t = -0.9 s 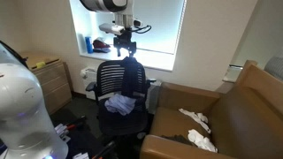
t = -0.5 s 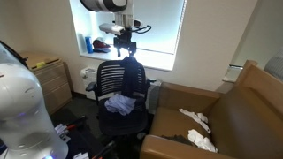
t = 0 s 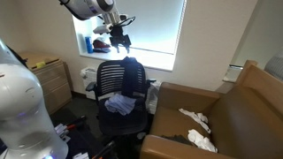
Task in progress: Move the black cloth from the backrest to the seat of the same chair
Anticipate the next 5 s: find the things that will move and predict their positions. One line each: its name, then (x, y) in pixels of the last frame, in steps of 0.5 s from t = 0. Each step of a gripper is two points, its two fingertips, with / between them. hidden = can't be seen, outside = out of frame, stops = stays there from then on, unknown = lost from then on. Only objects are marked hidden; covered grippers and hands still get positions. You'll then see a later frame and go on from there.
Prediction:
gripper: (129, 53)/(120, 53) (125, 52)/(117, 53) (131, 53)/(122, 54) (145, 55)/(135, 56) (140, 56)/(130, 57) (137, 63)/(128, 64) (136, 63)/(127, 63) (133, 63)/(124, 64) (134, 63)/(125, 64) (135, 62)/(126, 64) (136, 64)/(131, 65)

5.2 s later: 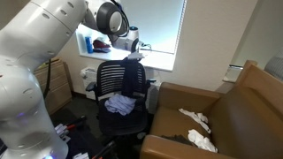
black cloth: (130, 80) (130, 80) (130, 80) (130, 80) (130, 80) (130, 80) (130, 80) (124, 78) (118, 75) (117, 80) (121, 92)
gripper: (137, 64)/(135, 64) (136, 62)/(133, 62) (132, 59)/(125, 59) (130, 59)/(121, 60) (133, 60)/(124, 61) (131, 60)/(125, 60) (131, 63)/(129, 63) (134, 54)/(133, 54) (118, 38)/(116, 38) (119, 41)/(118, 41) (125, 55)/(123, 55)

